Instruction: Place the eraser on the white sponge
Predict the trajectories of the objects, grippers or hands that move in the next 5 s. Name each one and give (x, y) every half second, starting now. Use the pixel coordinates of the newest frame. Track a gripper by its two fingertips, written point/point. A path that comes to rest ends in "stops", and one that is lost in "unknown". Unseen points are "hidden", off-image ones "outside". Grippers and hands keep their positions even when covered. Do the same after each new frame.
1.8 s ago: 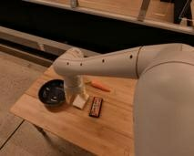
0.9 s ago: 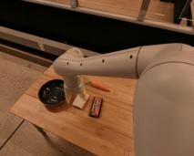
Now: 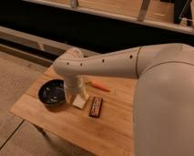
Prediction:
robot's right gripper: (68, 102)/(87, 100) (68, 101)/(87, 99) (72, 90)/(91, 89) (82, 89)/(100, 90) (90, 94)/(108, 97) (92, 95)/(109, 97) (87, 96)/(104, 96) (87, 96)/(104, 96) (96, 99)/(112, 101) (95, 97)/(111, 100) (90, 95)/(107, 98)

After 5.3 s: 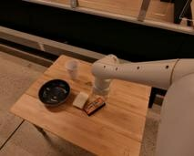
black eraser with orange label: (95, 107) (95, 107) (94, 107) (94, 107) (95, 107) (94, 106) (94, 103) (93, 99) (91, 96) (87, 95) (83, 94)
robot's right gripper: (91, 100)/(108, 103) (90, 103)/(107, 108) (86, 103)/(103, 107) (87, 103)/(103, 107) (91, 103)/(99, 104) (95, 102)/(96, 102) (96, 98)/(97, 99) (97, 92)/(99, 92) (90, 90)/(92, 90) (84, 89)/(85, 89) (80, 88)/(81, 88)

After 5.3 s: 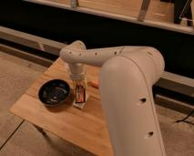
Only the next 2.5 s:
robot's right gripper: (80, 89)/(82, 89) (82, 90)/(83, 90) (78, 92)/(87, 92) (74, 91)/(91, 91) (74, 91)/(91, 91) (75, 90)/(91, 90)

